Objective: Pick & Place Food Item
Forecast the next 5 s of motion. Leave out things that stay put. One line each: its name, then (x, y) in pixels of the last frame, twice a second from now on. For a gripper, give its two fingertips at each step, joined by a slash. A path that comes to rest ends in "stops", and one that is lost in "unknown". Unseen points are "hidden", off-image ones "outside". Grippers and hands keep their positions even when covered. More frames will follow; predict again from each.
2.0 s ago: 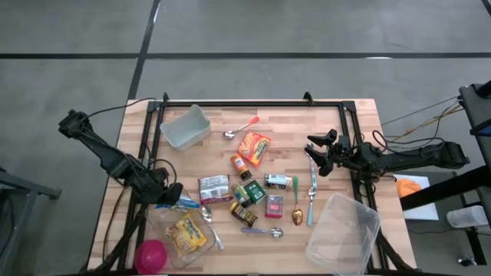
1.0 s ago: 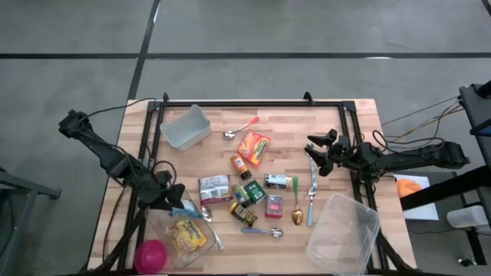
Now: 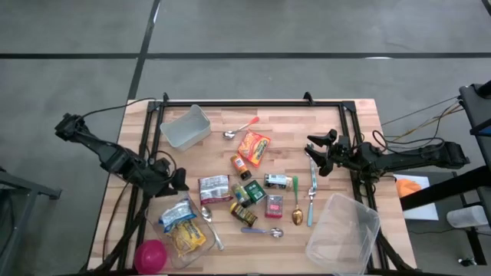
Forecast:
maroon and white snack bag: (215, 189) (215, 189) (215, 189) (215, 189) (215, 188) (216, 188) (216, 188) (216, 187) (217, 182) (217, 181) (213, 174)
robot's left gripper: (179, 192)/(189, 188) (183, 180)/(194, 179) (192, 175)/(204, 177) (196, 180)/(208, 181) (197, 184)/(210, 185) (201, 184)/(213, 185) (204, 184)/(211, 184) (207, 184)/(208, 184) (208, 176)/(210, 176) (209, 175)/(210, 175) (211, 172)/(211, 172)

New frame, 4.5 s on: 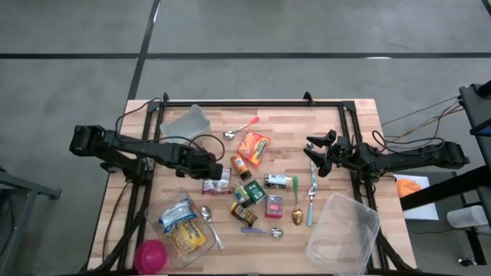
maroon and white snack bag: (217, 181) (213, 174) (208, 167) (191, 189) (172, 210) (160, 208) (166, 211) (171, 214) (175, 217) stops
robot's left gripper: (209, 175)/(210, 175) (211, 172)/(211, 172) (204, 163)/(205, 163) (191, 173)/(191, 173) (172, 202)/(172, 202) (157, 198)/(157, 198) (162, 201)/(163, 201) (174, 207)/(174, 207) (175, 208)/(176, 208) (171, 211)/(182, 211) (160, 209)/(176, 206)

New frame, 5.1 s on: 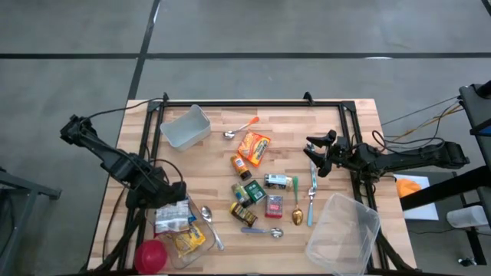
robot's left gripper: (160, 206)/(176, 204) (172, 190)/(187, 190) (194, 160)/(207, 164) (220, 140)/(232, 147) (232, 144)/(244, 149) (235, 144)/(246, 150) (238, 148)/(248, 155) (240, 150)/(250, 156) (243, 152)/(247, 155) (245, 153)/(245, 153) (246, 151)/(246, 151)

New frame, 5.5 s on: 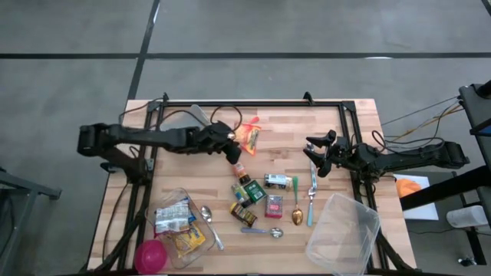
orange-red snack bag: (246, 137) (230, 152) (219, 165) (216, 181) (210, 199) (204, 217) (197, 235) stops
robot's left gripper: (238, 143)/(238, 143) (220, 155)/(220, 155) (211, 168)/(211, 168) (209, 184)/(209, 184) (201, 202)/(201, 202) (196, 227)/(196, 227) (190, 240)/(190, 240) (186, 238)/(186, 238) (183, 241)/(188, 239) (183, 250)/(194, 246) (186, 259)/(197, 252)

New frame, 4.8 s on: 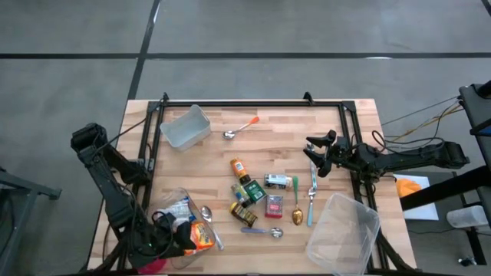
robot's left gripper: (185, 255)/(196, 249) (185, 247)/(196, 239) (194, 199)/(204, 199) (211, 161)/(222, 164) (226, 162)/(238, 161) (234, 168)/(245, 162) (234, 171)/(245, 163) stops

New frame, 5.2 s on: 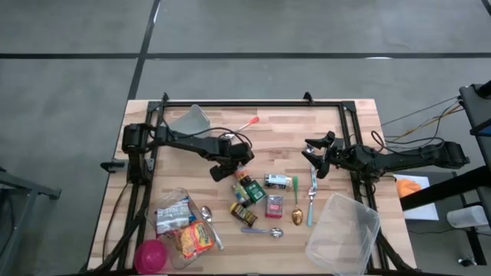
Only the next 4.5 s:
orange spice bottle: (241, 173) (242, 172) (229, 159) (216, 145) (203, 132) (187, 126) (183, 129) (183, 130) (182, 133) (182, 137)
robot's left gripper: (235, 171)/(244, 165) (237, 170)/(243, 166) (237, 166)/(243, 163) (229, 134)/(236, 136) (199, 115)/(206, 120) (184, 110)/(190, 115) (183, 119)/(189, 123) (183, 120)/(190, 123) (182, 125)/(188, 129) (184, 130)/(190, 133)

